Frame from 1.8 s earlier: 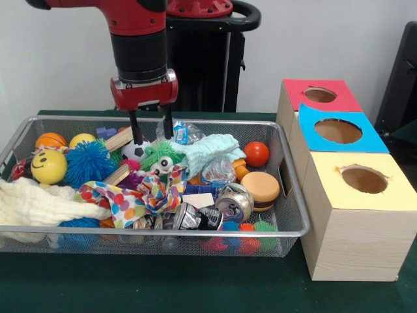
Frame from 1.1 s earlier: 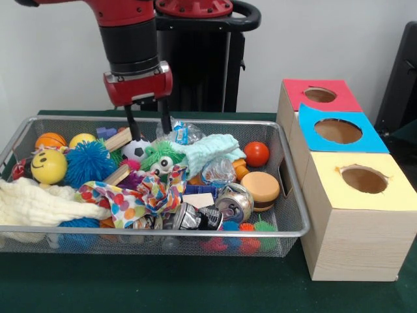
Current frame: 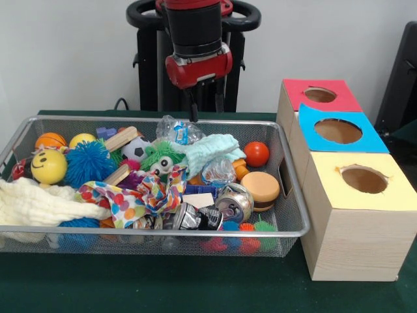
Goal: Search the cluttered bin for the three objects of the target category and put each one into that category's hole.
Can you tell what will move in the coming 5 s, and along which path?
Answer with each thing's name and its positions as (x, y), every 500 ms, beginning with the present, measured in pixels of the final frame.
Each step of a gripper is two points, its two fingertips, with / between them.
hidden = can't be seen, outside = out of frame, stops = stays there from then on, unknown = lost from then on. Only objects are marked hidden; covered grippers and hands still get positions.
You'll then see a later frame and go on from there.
gripper: (217, 112)/(198, 119) (217, 116)/(198, 123) (218, 118)/(199, 125) (209, 106)/(190, 112) (214, 109)/(196, 115) (228, 119)/(212, 126) (229, 122)/(213, 129) (229, 125)/(213, 133) (232, 133)/(217, 141) (233, 136)/(218, 143) (223, 135)/(207, 142)

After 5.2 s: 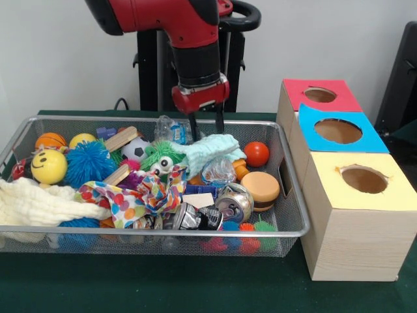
gripper: (214, 130)/(197, 137) (198, 108)/(180, 113) (193, 97)/(174, 102) (198, 97)/(179, 102) (209, 98)/(191, 103) (232, 112)/(215, 118) (238, 122)/(219, 129) (233, 124)/(213, 131) (230, 124)/(211, 131) (226, 123)/(206, 129) (239, 133)/(220, 141)

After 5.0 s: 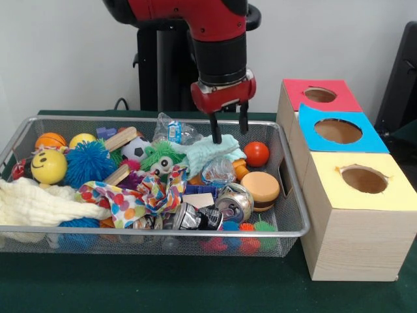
gripper: (239, 133)/(220, 141) (248, 137)/(232, 146) (249, 138)/(233, 147) (249, 139)/(233, 148) (247, 145)/(230, 153) (245, 147)/(228, 155) (240, 148)/(223, 156) (234, 148)/(216, 156) stops

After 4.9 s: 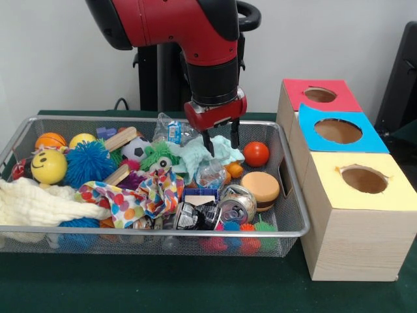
gripper: (231, 148)/(214, 156) (220, 152)/(220, 152) (220, 152)/(220, 152) (217, 151)/(217, 151) (209, 144)/(209, 144) (195, 125)/(195, 125) (197, 126)/(197, 126) (199, 128)/(199, 128) (210, 125)/(189, 132) (210, 125)/(190, 132) (217, 132)/(198, 140)

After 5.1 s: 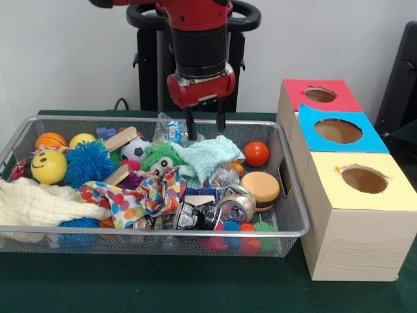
gripper: (216, 131)/(196, 138) (222, 137)/(203, 145) (225, 139)/(207, 147) (229, 143)/(212, 151) (232, 147)/(216, 156) (233, 148)/(216, 157) (233, 149)/(217, 157) (233, 149)/(216, 157) (229, 151)/(218, 156) (222, 155)/(222, 155) (221, 155)/(221, 155)

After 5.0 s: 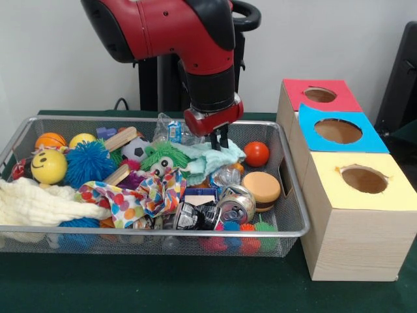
mint green cloth: (208, 158) (207, 156) (205, 143) (203, 127) (202, 126) (201, 119) (188, 89) (192, 75) (201, 88) (198, 102) (189, 108)
gripper: (221, 155)/(221, 155) (214, 148)/(214, 148) (198, 108)/(198, 108) (194, 87)/(194, 87) (195, 85)/(195, 85) (195, 75)/(195, 75) (183, 34)/(183, 34) (187, 21)/(187, 21) (196, 40)/(196, 40) (193, 55)/(193, 55) (181, 61)/(181, 61)

